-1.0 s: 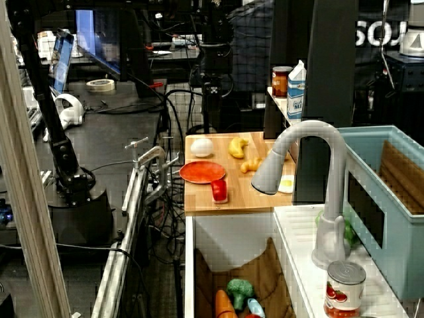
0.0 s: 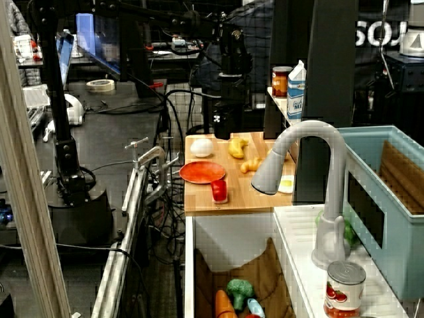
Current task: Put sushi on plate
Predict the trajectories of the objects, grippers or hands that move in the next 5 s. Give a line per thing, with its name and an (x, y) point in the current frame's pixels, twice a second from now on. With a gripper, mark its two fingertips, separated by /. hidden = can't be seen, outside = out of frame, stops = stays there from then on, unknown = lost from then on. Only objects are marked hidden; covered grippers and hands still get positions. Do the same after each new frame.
red and white sushi piece: (219, 191) (219, 191) (219, 191) (219, 191) (219, 191) (219, 191) (219, 191) (219, 191) (219, 191) (219, 191) (236, 157)
black robot gripper: (223, 139)/(236, 131) (208, 140)/(229, 137) (189, 145)/(215, 146) (176, 158)/(201, 156) (183, 175)/(207, 174) (197, 179)/(222, 179) (204, 178)/(230, 178) (208, 179)/(233, 177) (208, 188)/(231, 185) (208, 198)/(228, 194) (225, 165)/(244, 160)

